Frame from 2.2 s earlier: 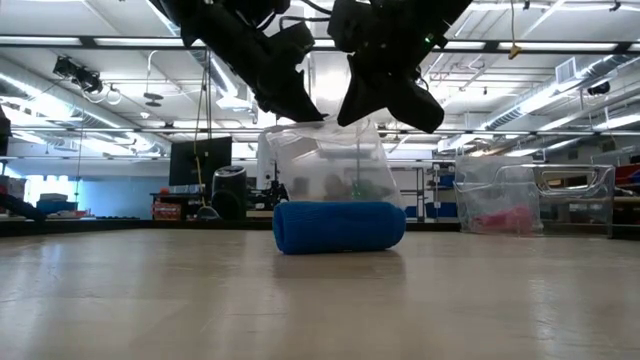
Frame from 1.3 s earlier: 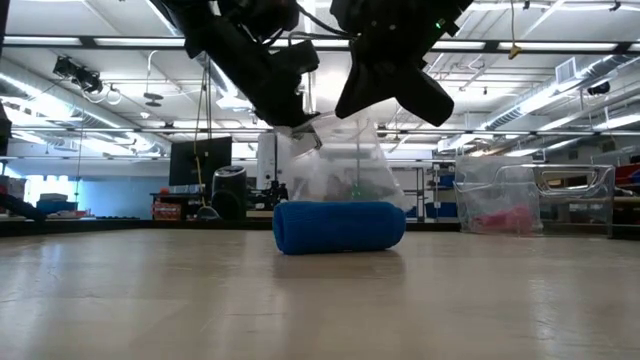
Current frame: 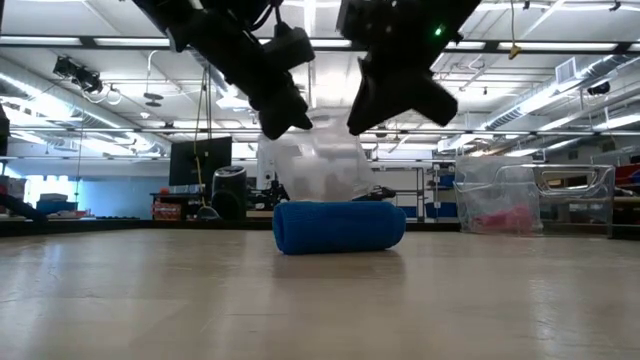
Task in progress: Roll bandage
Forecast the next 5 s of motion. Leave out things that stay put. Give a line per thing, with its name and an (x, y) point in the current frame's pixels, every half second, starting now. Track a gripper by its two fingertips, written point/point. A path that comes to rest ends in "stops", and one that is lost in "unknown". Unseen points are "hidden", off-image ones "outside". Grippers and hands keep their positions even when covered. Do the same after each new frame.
blue rolled bandage: (339, 227) (339, 227) (338, 214) (318, 92) (338, 14) (332, 28) (325, 52) (325, 47) (326, 50) (333, 37) (341, 19)
clear plastic zip bag: (320, 168) (318, 171) (320, 172) (327, 172) (348, 161) (355, 156) (353, 153) (355, 151) (354, 155) (361, 145) (370, 132)
robot's left gripper: (309, 125)/(309, 125) (307, 131)/(307, 131) (305, 136)/(305, 136) (313, 141)/(313, 141) (330, 132)/(330, 132) (335, 124)/(335, 124) (336, 123)/(336, 123) (338, 121)/(338, 121) (337, 123)/(337, 123) (342, 118)/(342, 118) (351, 98)/(351, 98)
robot's right gripper: (352, 134)/(349, 128) (345, 175)/(329, 164) (318, 240)/(301, 221) (288, 106)/(286, 103) outside (310, 1)/outside (304, 45)/(306, 43) (306, 27)/(308, 24) (307, 34)/(309, 31) (315, 64)/(317, 60) outside

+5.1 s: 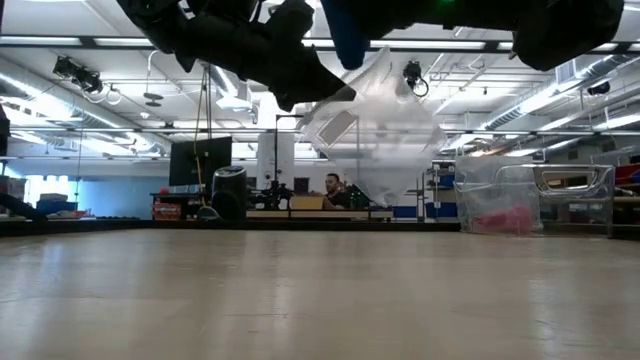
blue rolled bandage: (343, 16) (344, 22) (348, 30) (354, 48) (359, 52) (367, 48) (364, 56) (362, 64) (359, 72) (397, 168) (517, 221)
clear plastic zip bag: (372, 129) (376, 125) (378, 110) (368, 136) (362, 142) (362, 143) (357, 150) (352, 158) (347, 165) (335, 173) (332, 182)
robot's left gripper: (352, 96)/(352, 96) (356, 85)/(356, 85) (359, 77)/(359, 77) (355, 88)/(355, 88) (354, 91)/(354, 91) (353, 91)/(353, 91) (356, 84)/(356, 84) (352, 95)/(352, 95) (344, 113)/(344, 113) (328, 127)/(328, 127) (318, 150)/(318, 150)
robot's right gripper: outside (325, 1)/outside (328, 15)/(331, 13) (331, 37)/(335, 35) (331, 53)/(351, 45) (343, 34)/(354, 33) (333, 40)/(337, 40) (332, 66)/(336, 66) (311, 58)/(337, 62) (329, 45)/(337, 46) (357, 73)/(361, 75)

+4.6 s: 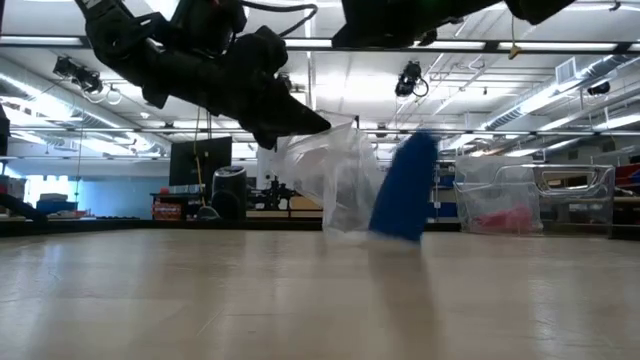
blue rolled bandage: (405, 187) (545, 229) stops
clear plastic zip bag: (332, 175) (332, 184) (321, 168) (324, 152) (338, 143) (348, 133) (345, 118) (329, 84) (331, 47) (334, 22) (343, 19)
robot's left gripper: (327, 128)/(327, 128) (320, 146)/(320, 146) (315, 133)/(315, 133) (317, 113)/(317, 113) (315, 106)/(315, 106) (319, 115)/(320, 115) (309, 110)/(320, 111) (270, 125)/(282, 127) (272, 52)/(287, 55) (284, 20)/(301, 24) (291, 17)/(297, 18)
robot's right gripper: (332, 43)/(339, 43) (359, 93)/(362, 94) (338, 106)/(352, 113) (324, 102)/(337, 110) (332, 98)/(332, 98) (335, 95)/(335, 95) (343, 89)/(343, 89) (340, 42)/(340, 42) outside outside outside

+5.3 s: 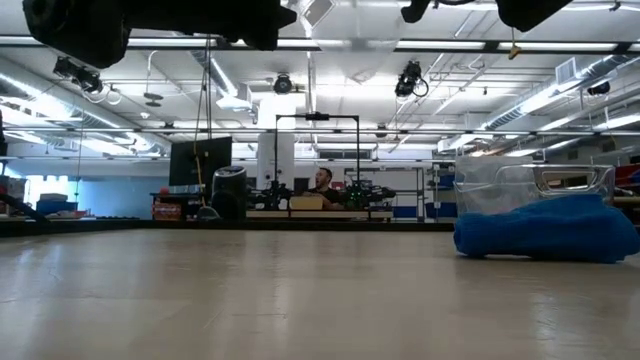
clear plastic zip bag: (352, 17) (352, 78) (352, 139) (334, 211) (328, 227) (328, 227) (328, 228) (340, 206) (367, 63) (362, 8) hidden
robot's left gripper: (294, 16)/(294, 16) (283, 48)/(283, 48) (272, 110)/(272, 110) (275, 154)/(275, 155) (229, 172)/(229, 172) (210, 176)/(204, 174) (212, 181)/(198, 179) (224, 167)/(213, 165) (192, 24)/(170, 7) outside outside
robot's right gripper: outside outside/(345, 1) (344, 22)/(352, 24) (360, 38)/(365, 43) (311, 124)/(315, 125) (226, 196)/(235, 181) (233, 253)/(237, 232) (249, 199)/(249, 198) outside outside outside

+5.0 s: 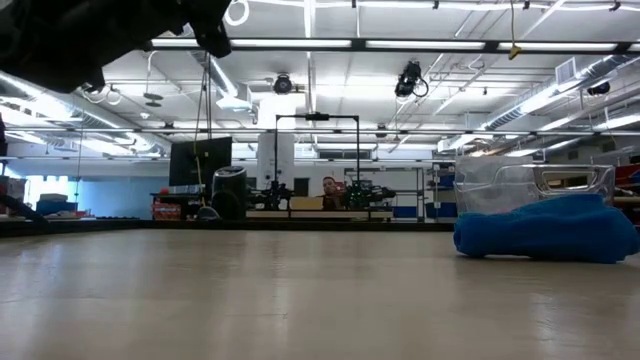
clear plastic zip bag: hidden hidden hidden hidden (346, 106) (332, 162) (331, 166) (330, 167) (330, 165) (330, 163) (324, 157)
robot's left gripper: outside outside outside outside (273, 76)/(273, 76) (271, 116)/(271, 116) (269, 114)/(269, 114) (268, 117)/(268, 117) (269, 115)/(269, 115) (268, 108)/(268, 108) (271, 94)/(271, 94)
robot's right gripper: outside outside outside outside outside (323, 73)/(323, 73) (323, 107)/(323, 107) (322, 85)/(322, 85) (326, 130)/(326, 129) (319, 127)/(316, 122) (314, 131)/(314, 130)

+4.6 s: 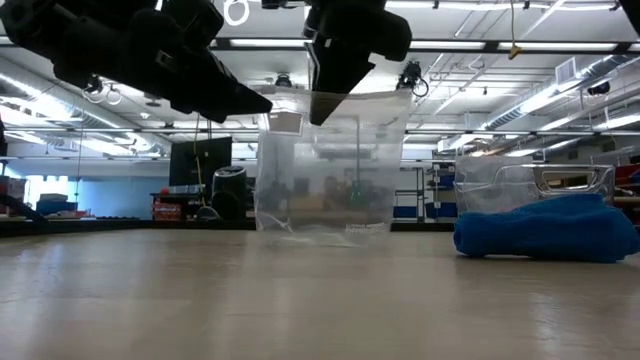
blue rolled bandage: (547, 229) (547, 229) (547, 229) (547, 229) (547, 229) (547, 229) (535, 214) (472, 139) (410, 64) (357, 6) (340, 16)
clear plastic zip bag: (330, 163) (323, 156) (290, 154) (324, 163) (345, 157) (344, 166) (343, 167) (347, 162) (352, 156) stops
robot's left gripper: (269, 107)/(269, 107) (272, 92)/(272, 92) (261, 89)/(261, 89) (271, 113)/(271, 113) (273, 117)/(273, 117) (272, 128)/(272, 127) (270, 132)/(270, 132) (271, 130)/(271, 130) (271, 129)/(271, 128) (279, 106)/(279, 105) (279, 98)/(279, 98)
robot's right gripper: (316, 126)/(315, 124) (317, 133)/(316, 131) (318, 134)/(318, 127) (314, 131)/(314, 127) (313, 50)/(314, 53) (469, 81)/(448, 82) (594, 181)/(551, 158) (532, 219)/(508, 194) (520, 250)/(507, 235) outside outside

